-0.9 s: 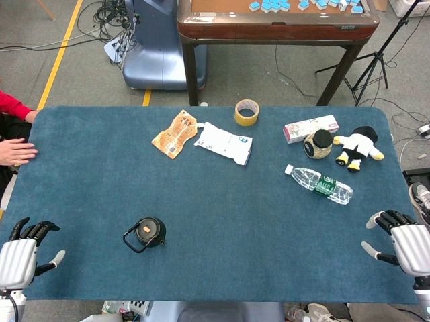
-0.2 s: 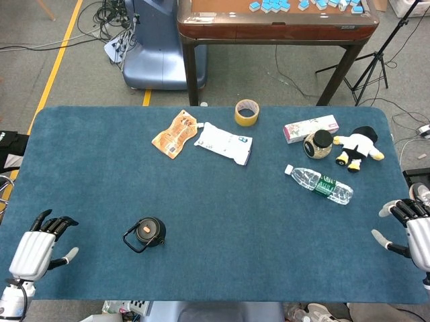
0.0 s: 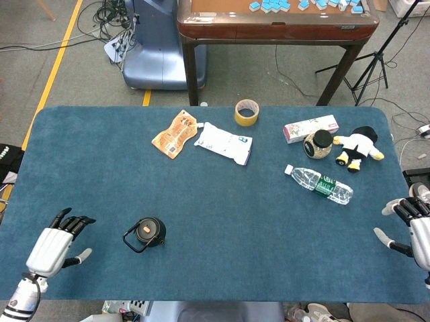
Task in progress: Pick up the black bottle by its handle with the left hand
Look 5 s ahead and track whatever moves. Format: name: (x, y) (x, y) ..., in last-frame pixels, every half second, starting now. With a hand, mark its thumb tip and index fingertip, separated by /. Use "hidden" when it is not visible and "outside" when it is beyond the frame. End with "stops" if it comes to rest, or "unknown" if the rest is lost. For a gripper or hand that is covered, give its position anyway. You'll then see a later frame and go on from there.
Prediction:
black bottle with handle: (149, 233) (149, 233) (149, 233) (149, 233) (149, 233) (149, 233) (149, 233) (149, 233) (149, 235) (150, 240) (150, 245)
left robot hand: (91, 250)/(95, 221) (115, 252)/(125, 215) (128, 250)/(140, 214) (129, 250)/(134, 228) (131, 251)/(133, 236) (135, 256)/(139, 242) (137, 257)/(142, 244) (137, 260)/(142, 246) (140, 264)/(142, 249) (147, 264)/(145, 249) (157, 261)/(144, 244)
right robot hand: (375, 229)/(383, 213) (377, 232)/(385, 217) (380, 235)/(388, 219) (380, 235)/(388, 220) (380, 236)/(388, 221) (382, 238)/(391, 222) stops

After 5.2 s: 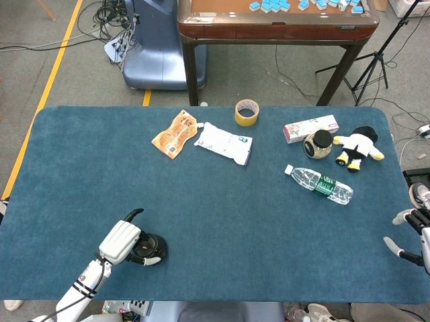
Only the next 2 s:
black bottle with handle: (150, 248) (143, 241) (140, 235) (135, 231) (134, 231)
left robot hand: (161, 259)/(144, 242) (157, 246)/(136, 235) (146, 233)/(131, 230) (142, 230)/(129, 229) (141, 230)/(128, 228)

